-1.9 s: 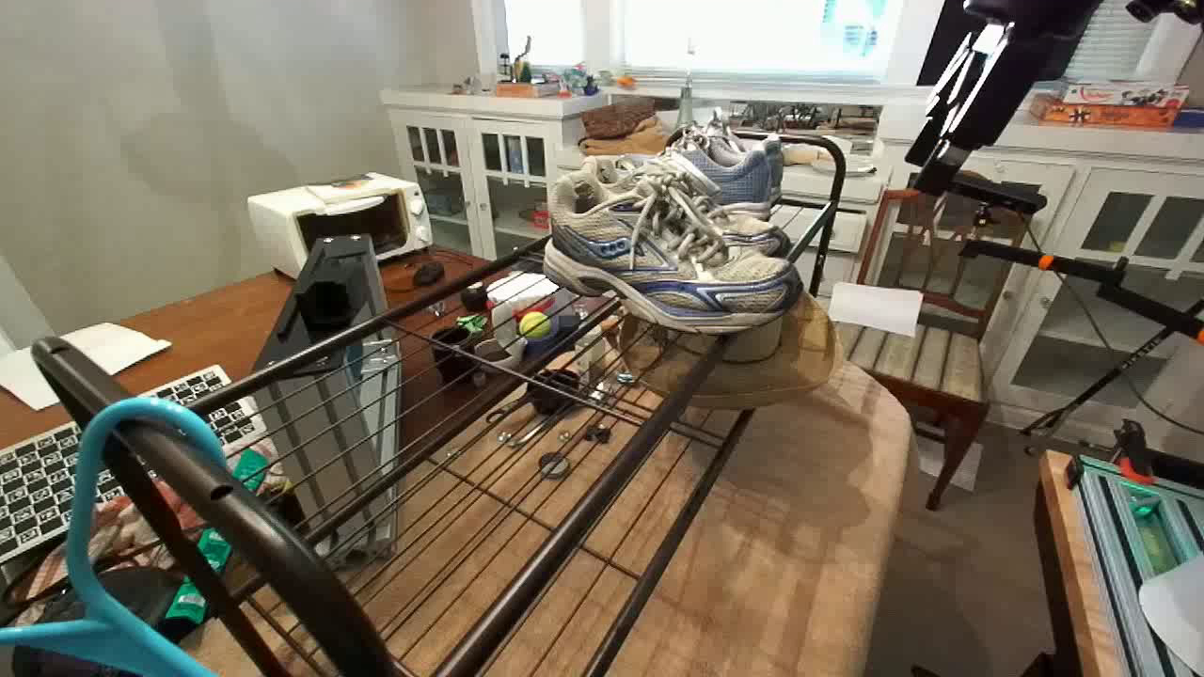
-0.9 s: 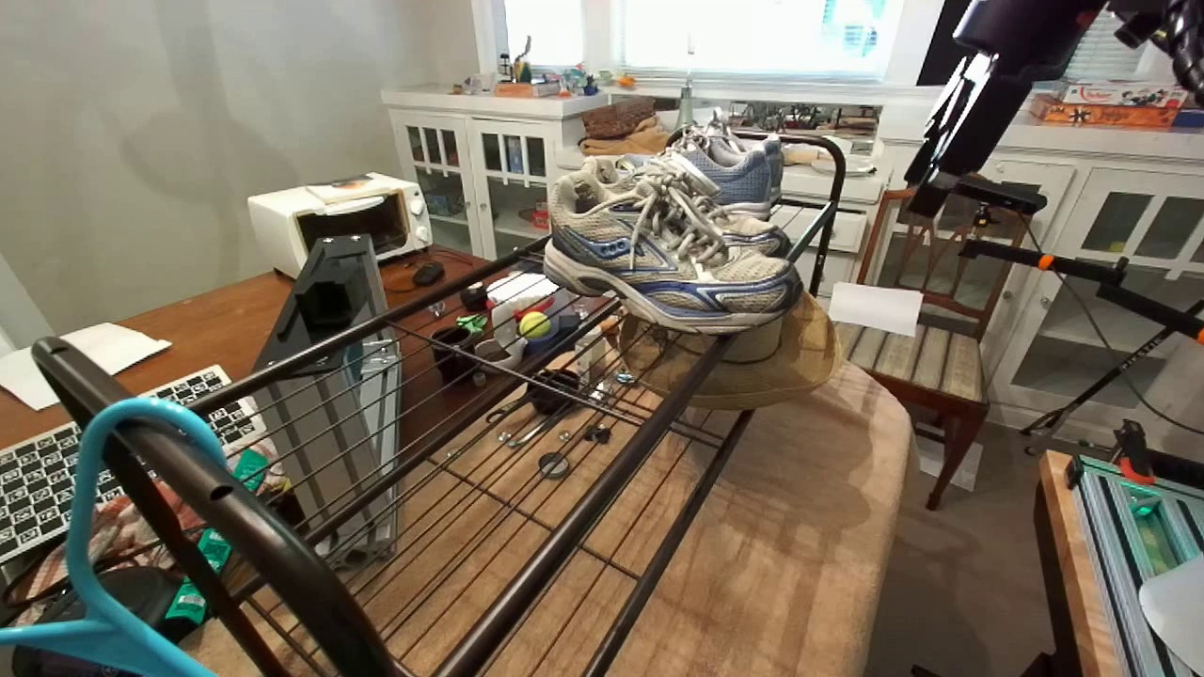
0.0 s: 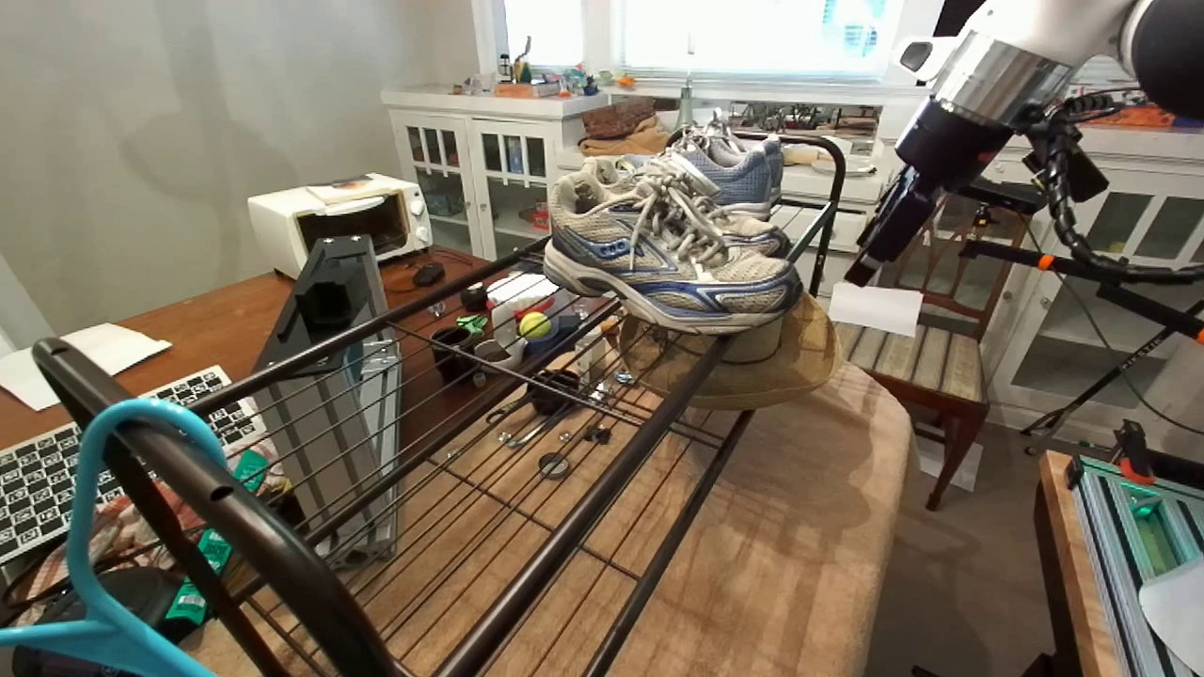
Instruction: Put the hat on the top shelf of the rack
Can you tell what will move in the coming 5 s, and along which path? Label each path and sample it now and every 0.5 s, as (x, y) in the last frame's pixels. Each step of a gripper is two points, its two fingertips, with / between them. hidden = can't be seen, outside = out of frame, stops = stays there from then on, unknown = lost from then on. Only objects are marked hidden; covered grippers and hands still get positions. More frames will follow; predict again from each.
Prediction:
gripper: (863, 249)/(854, 283) (840, 270)/(828, 306) (823, 283)/(812, 319) (815, 292)/(804, 327) (816, 306)/(805, 340) (810, 315)/(796, 349) (815, 328)/(799, 360) (811, 324)/(792, 354) (823, 302)/(798, 330) (834, 305)/(807, 332) (845, 318)/(814, 345)

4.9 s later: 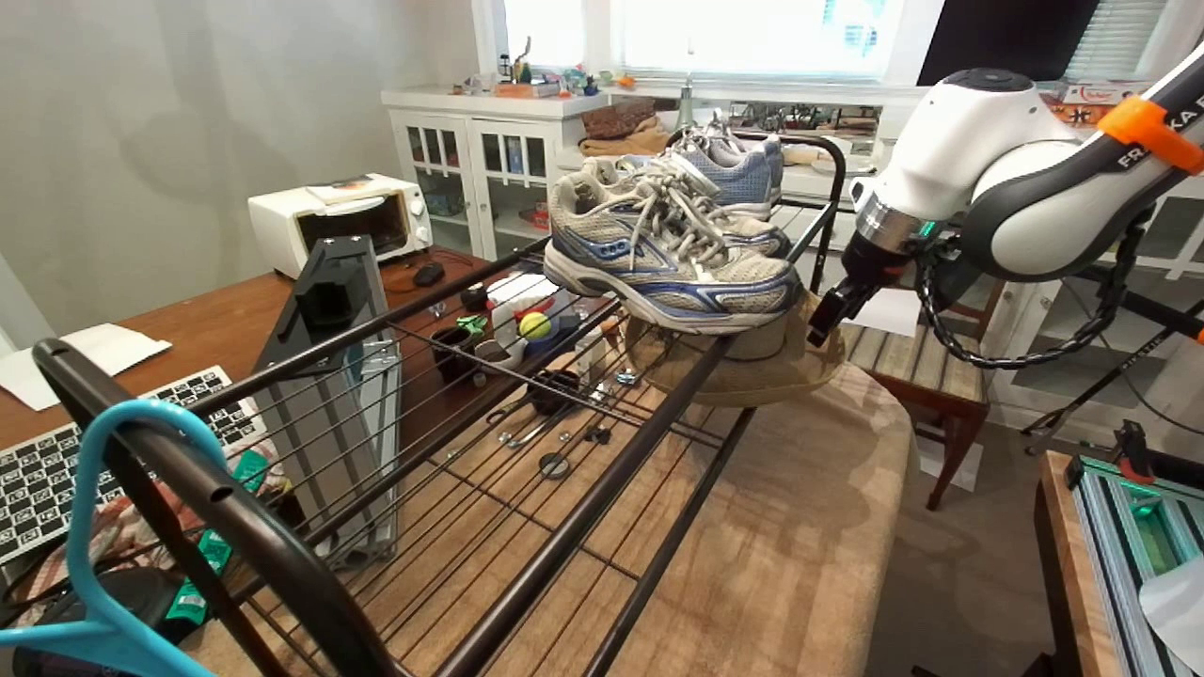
straw hat: (734, 337) (736, 339) (740, 340) (743, 340) (736, 340) (725, 347) (749, 349) (776, 351) (804, 354) (833, 361) (882, 377)
gripper: (843, 318)/(814, 344) (842, 332)/(816, 355) (840, 346)/(819, 363) (842, 341)/(813, 362) (820, 351)/(809, 357) (804, 355)/(803, 356) (811, 334)/(810, 335) (864, 332)/(863, 334) (887, 313)/(887, 315) (908, 301)/(908, 302) (939, 298)/(940, 299)

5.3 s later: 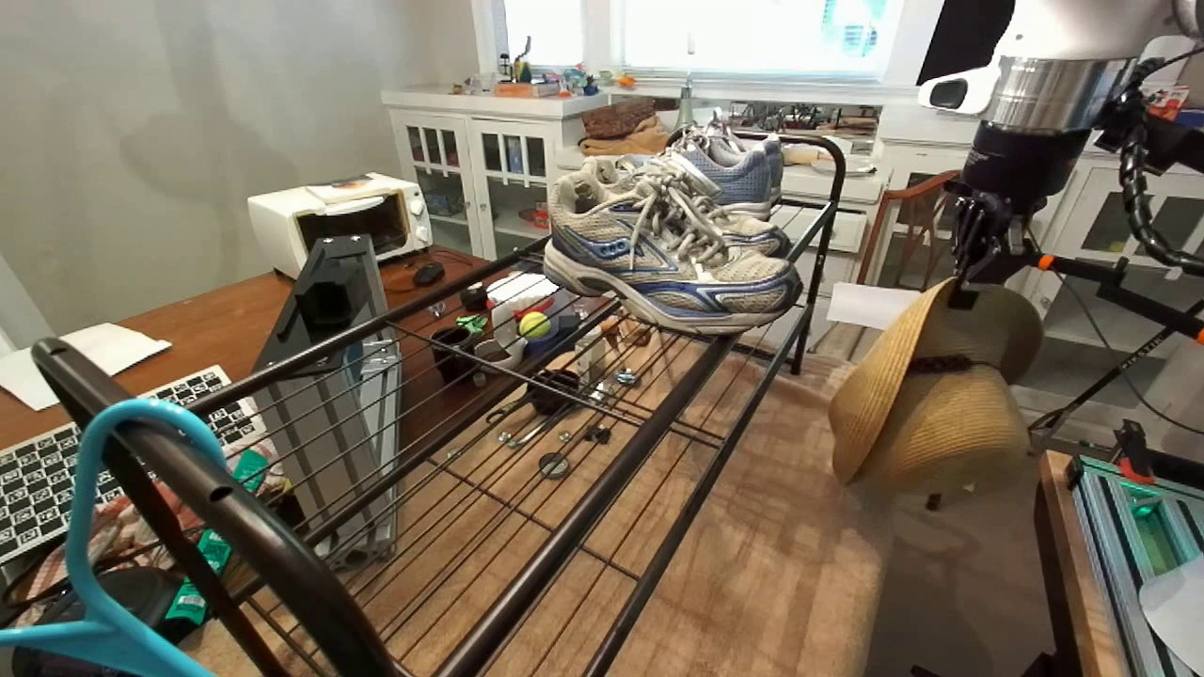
straw hat: (935, 391) (916, 396) (919, 420) (901, 426) (861, 412) (817, 385) (766, 343) (679, 307) (561, 259) (520, 253) (489, 269)
gripper: (955, 306)/(956, 308) (957, 311)/(959, 313) (977, 320)/(980, 323) (958, 308)/(962, 311) (925, 274)/(929, 277) (899, 184)/(903, 187) (792, 104)/(795, 107) (648, 57)/(649, 58) (561, 46)/(560, 47) (515, 74)/(513, 76) (473, 105)/(471, 107)

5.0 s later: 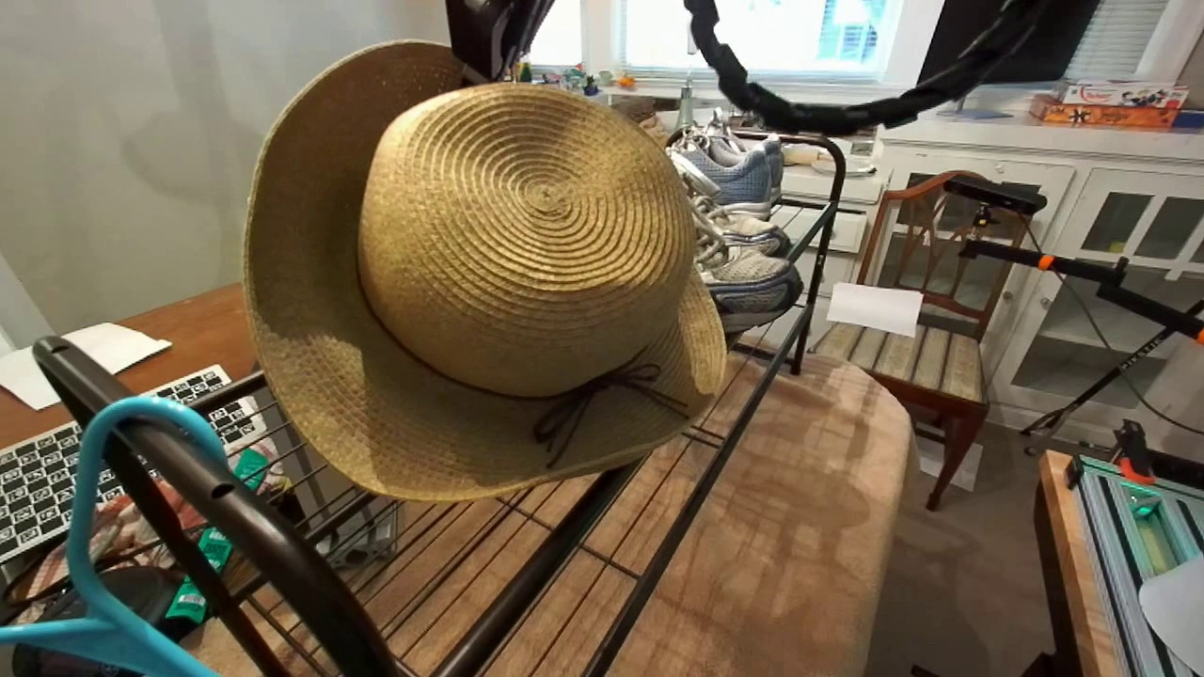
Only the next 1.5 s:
straw hat: (489, 269) (490, 297) (470, 352) (470, 352)
gripper: (473, 105)/(471, 107) (445, 113)/(433, 122) (446, 60)/(388, 90) (512, 28)/(436, 48)

